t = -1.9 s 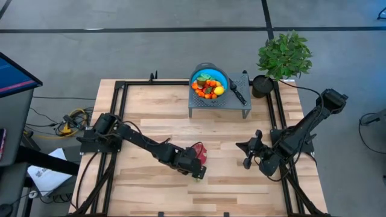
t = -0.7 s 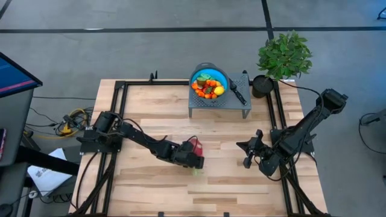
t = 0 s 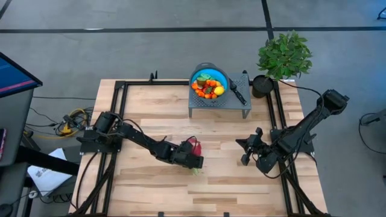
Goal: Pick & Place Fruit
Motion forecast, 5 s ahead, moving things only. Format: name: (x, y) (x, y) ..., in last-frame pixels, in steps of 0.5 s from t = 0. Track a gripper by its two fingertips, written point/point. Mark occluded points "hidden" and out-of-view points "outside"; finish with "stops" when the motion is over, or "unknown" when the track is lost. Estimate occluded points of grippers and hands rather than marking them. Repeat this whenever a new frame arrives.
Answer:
pink dragon fruit: (194, 153) (196, 151) (198, 151) (201, 151) (206, 143) (209, 119) (213, 90) (217, 72) (218, 68) stops
robot's left gripper: (193, 160)/(201, 161) (195, 160)/(201, 161) (197, 160)/(200, 161) (200, 161)/(202, 162) (207, 160)/(209, 161) (206, 125)/(207, 126) (207, 96)/(208, 97) (217, 76)/(218, 77) (217, 79)/(218, 80) (215, 77)/(218, 78) (215, 77)/(218, 79)

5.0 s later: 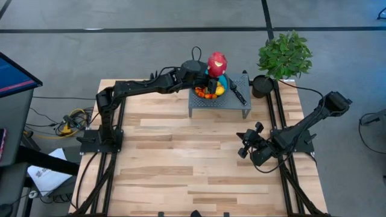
pink dragon fruit: (217, 66) (208, 65) (211, 71) (217, 79) (230, 86) (214, 74) (214, 78) (215, 76) (219, 75) (213, 80) (211, 79)
robot's left gripper: (215, 77)/(218, 79) (208, 78)/(209, 79) (207, 88)/(208, 89) (214, 92)/(216, 93) (229, 96)/(230, 97) (210, 85)/(212, 86) (211, 88)/(212, 89) (209, 85)/(214, 88) (211, 80)/(217, 83) (206, 78)/(212, 81) (202, 84)/(208, 87)

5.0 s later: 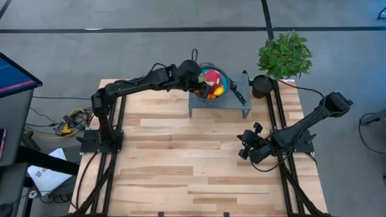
robot's left gripper: (202, 84)/(208, 87) (203, 79)/(211, 83) (202, 77)/(209, 83) (212, 101)/(212, 101) (213, 130)/(213, 131) (181, 129)/(181, 129) (166, 126)/(166, 126) (166, 129)/(166, 129) (166, 128)/(166, 128) (163, 124)/(163, 124) (157, 124)/(157, 124)
robot's right gripper: (237, 136)/(237, 136) (237, 136)/(237, 136) (237, 136)/(237, 136) (237, 137)/(237, 137) (237, 137)/(237, 137) (233, 136)/(233, 136) (233, 132)/(233, 132) (222, 134)/(222, 134) (234, 121)/(234, 121) (245, 118)/(245, 118) (256, 112)/(256, 112)

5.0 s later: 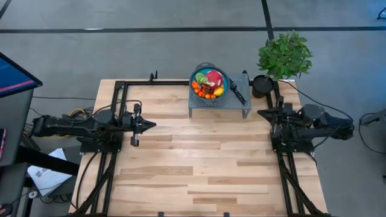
robot's right gripper: (256, 112)/(256, 112) (255, 109)/(255, 109) (246, 121)/(246, 121) (245, 124)/(245, 124) (245, 125)/(245, 125) (245, 127)/(245, 127) (243, 125)/(243, 125) (242, 132)/(242, 132) stops

